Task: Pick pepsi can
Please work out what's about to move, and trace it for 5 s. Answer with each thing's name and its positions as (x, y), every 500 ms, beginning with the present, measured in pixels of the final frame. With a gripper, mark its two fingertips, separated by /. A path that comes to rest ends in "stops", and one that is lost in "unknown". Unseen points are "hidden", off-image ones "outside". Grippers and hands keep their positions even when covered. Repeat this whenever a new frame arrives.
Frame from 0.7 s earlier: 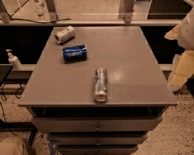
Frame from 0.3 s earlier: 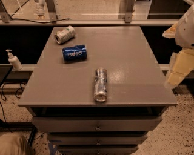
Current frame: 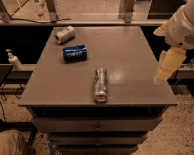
robot gripper: (157, 82)/(155, 33) (133, 74)/(132, 31) (116, 68)/(116, 29) (102, 64)/(103, 28) (94, 60)/(96, 27) (87, 58)/(90, 27) (77, 56)/(81, 28) (69, 60)/(73, 32) (69, 63)/(73, 37) (72, 62)/(75, 40) (73, 57)/(75, 40)

